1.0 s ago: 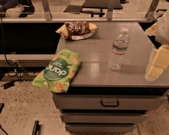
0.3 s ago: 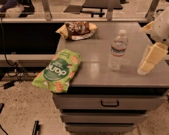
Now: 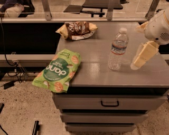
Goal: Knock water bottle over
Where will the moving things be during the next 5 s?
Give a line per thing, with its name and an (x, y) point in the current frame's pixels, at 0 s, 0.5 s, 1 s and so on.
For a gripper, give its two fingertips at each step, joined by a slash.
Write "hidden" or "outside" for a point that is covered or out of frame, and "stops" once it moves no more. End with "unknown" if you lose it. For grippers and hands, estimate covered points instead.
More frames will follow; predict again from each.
clear plastic water bottle: (118, 50) (118, 50) (118, 50) (118, 50) (118, 51) (120, 47) (124, 42) (125, 42) (119, 51) (122, 56) (129, 58)
robot gripper with yellow fingers: (133, 67)/(136, 29) (127, 63)/(130, 31) (123, 62)/(126, 33) (118, 61)/(122, 36) (113, 55)/(118, 42) (113, 49)/(118, 40) (117, 44)/(121, 35) (118, 45)/(120, 37) (113, 55)/(114, 46) (116, 62)/(116, 53) (124, 64)/(122, 56)

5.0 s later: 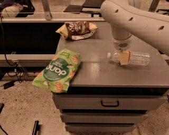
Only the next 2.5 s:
clear plastic water bottle: (129, 58) (131, 58) (130, 58) (131, 60) (132, 64) (134, 70)
robot gripper with yellow fingers: (124, 64)/(122, 56) (126, 66)/(123, 53) (126, 71)/(122, 47) (135, 68)/(130, 41) (150, 63)/(143, 33) (149, 67)/(143, 37)

